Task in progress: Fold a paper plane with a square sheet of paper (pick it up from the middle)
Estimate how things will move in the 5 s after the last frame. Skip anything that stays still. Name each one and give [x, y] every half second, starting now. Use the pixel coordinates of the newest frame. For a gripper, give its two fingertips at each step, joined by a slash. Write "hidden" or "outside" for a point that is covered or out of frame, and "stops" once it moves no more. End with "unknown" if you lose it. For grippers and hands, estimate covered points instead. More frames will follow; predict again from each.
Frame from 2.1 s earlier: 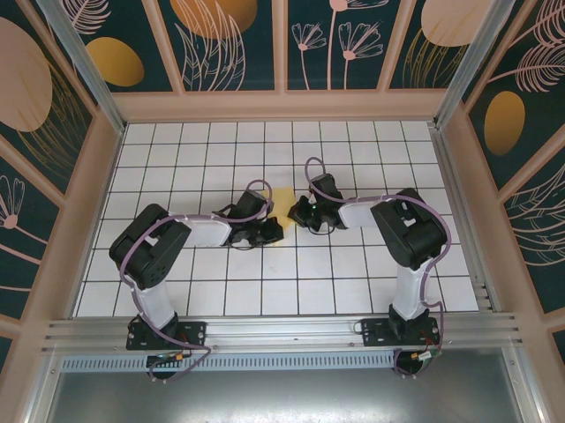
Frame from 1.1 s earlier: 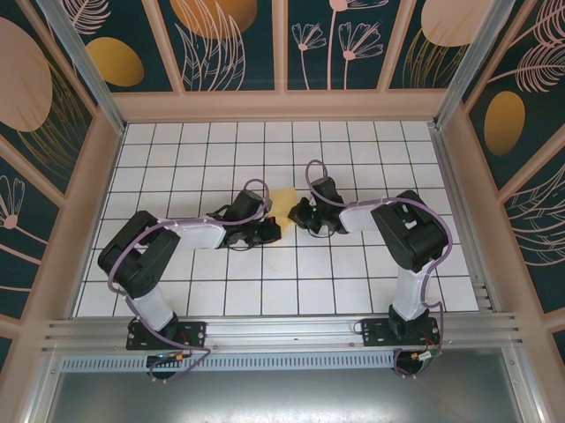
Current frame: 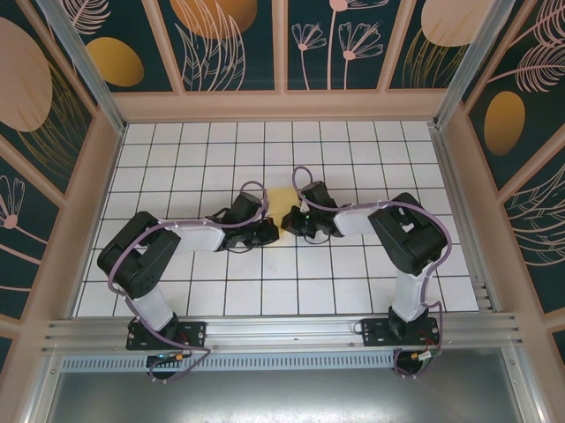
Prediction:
yellow paper sheet: [283, 211] [283, 211] [283, 211] [284, 211] [284, 211] [284, 211] [284, 211] [283, 211] [293, 207] [310, 200] [308, 201]
robot's left gripper: [277, 236]/[278, 236] [276, 238]/[277, 237] [276, 238]/[277, 238] [279, 215]/[283, 214] [272, 220]/[273, 220] [271, 219]/[272, 219] [271, 219]/[272, 219] [271, 219]/[272, 219] [272, 207]/[280, 207] [273, 204]/[291, 206] [276, 208]/[294, 219]
robot's right gripper: [283, 227]/[283, 227] [284, 225]/[284, 225] [304, 204]/[304, 204] [303, 206]/[310, 211] [295, 211]/[303, 218] [294, 211]/[300, 217] [293, 211]/[298, 215] [286, 209]/[290, 212] [296, 211]/[296, 211] [313, 207]/[313, 207] [306, 205]/[306, 205]

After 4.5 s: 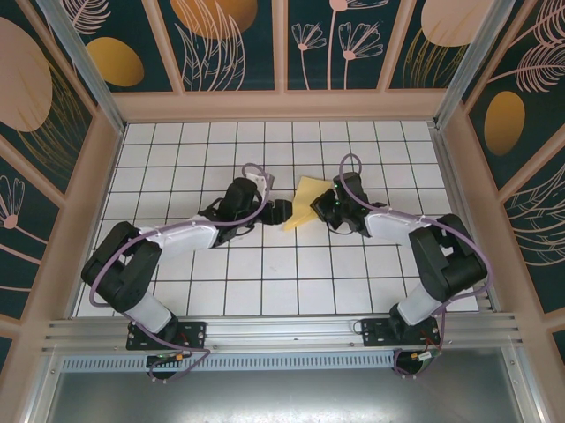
yellow paper sheet: [310, 200] [308, 201] [307, 203] [305, 204] [305, 204] [305, 205] [305, 209] [305, 217] stops
robot's left gripper: [273, 204]/[291, 206] [276, 208]/[294, 219] [283, 215]/[296, 227] [286, 214]/[294, 222] [287, 217]/[292, 222] [291, 216]/[294, 219] [294, 218]/[296, 219] [296, 221]/[297, 221] [295, 223]/[297, 223] [295, 226]/[297, 226] [294, 228]/[298, 228]
robot's right gripper: [313, 207]/[313, 207] [306, 205]/[306, 205] [303, 210]/[304, 212] [299, 205]/[302, 208] [305, 203]/[307, 207] [304, 202]/[308, 210] [310, 195]/[320, 204] [307, 204]/[316, 210] [302, 211]/[310, 216] stops

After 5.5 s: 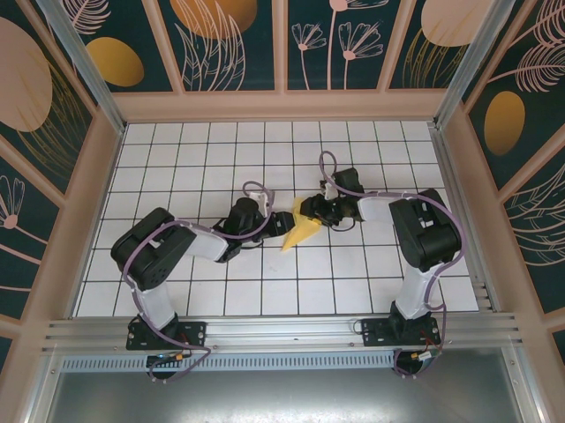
robot's right gripper: [300, 213]/[309, 218] [298, 212]/[308, 217] [297, 212]/[308, 217] [297, 212]/[308, 217] [299, 214]/[308, 218] [299, 215]/[308, 219] [299, 215]/[308, 219] [299, 216]/[309, 219] [300, 216]/[308, 219] [299, 213]/[308, 217] [300, 200]/[308, 203]

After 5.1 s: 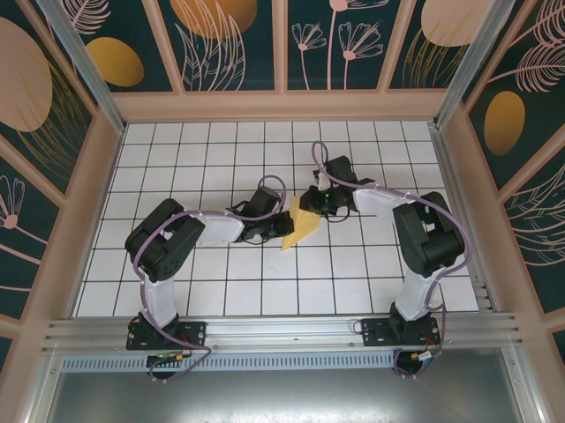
robot's left gripper: [291, 228]/[291, 228] [291, 228]/[291, 228] [290, 229]/[291, 229] [290, 229]/[291, 229] [290, 229]/[291, 229] [290, 228]/[291, 228] [290, 228]/[291, 228] [291, 228]/[291, 228] [289, 228]/[289, 228] [287, 214]/[288, 213] [292, 233]/[294, 232]
robot's right gripper: [300, 206]/[303, 207] [296, 222]/[296, 222] [308, 213]/[308, 213] [301, 211]/[301, 211] [305, 207]/[305, 207] [312, 195]/[312, 195] [308, 205]/[308, 205] [306, 198]/[306, 198] [299, 216]/[299, 216] stops

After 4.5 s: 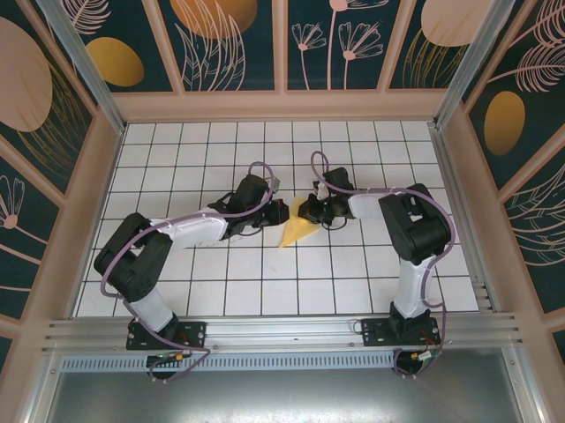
robot's left gripper: [287, 213]/[288, 213] [292, 233]/[294, 232] [289, 236]/[292, 236] [288, 237]/[290, 236] [286, 242]/[289, 241] [284, 245]/[286, 244] [290, 230]/[291, 229] [286, 239]/[286, 239] stops
robot's right gripper: [299, 216]/[299, 216] [299, 216]/[299, 216] [299, 216]/[299, 216] [299, 217]/[299, 217] [299, 217]/[299, 217] [299, 217]/[299, 217] [299, 217]/[299, 217] [299, 216]/[299, 216] [290, 215]/[290, 215] [289, 229]/[289, 229] [301, 223]/[301, 223]

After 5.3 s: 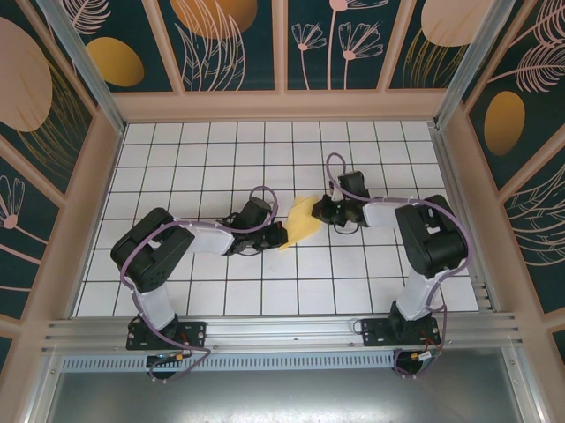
robot's left gripper: [286, 239]/[286, 239] [286, 239]/[286, 239] [286, 240]/[286, 240] [286, 240]/[286, 239] [286, 240]/[286, 239] [286, 239]/[287, 239] [285, 229]/[296, 227] [270, 202]/[293, 197] [265, 203]/[289, 197] [261, 202]/[285, 196] [258, 205]/[283, 197]
robot's right gripper: [312, 214]/[312, 214] [290, 225]/[290, 225] [316, 205]/[317, 205] [312, 199]/[312, 199] [299, 209]/[299, 209] [313, 196]/[313, 196] [325, 182]/[331, 186] [307, 207]/[315, 214] [303, 207]/[310, 214] [296, 203]/[301, 209] [295, 214]/[295, 214]

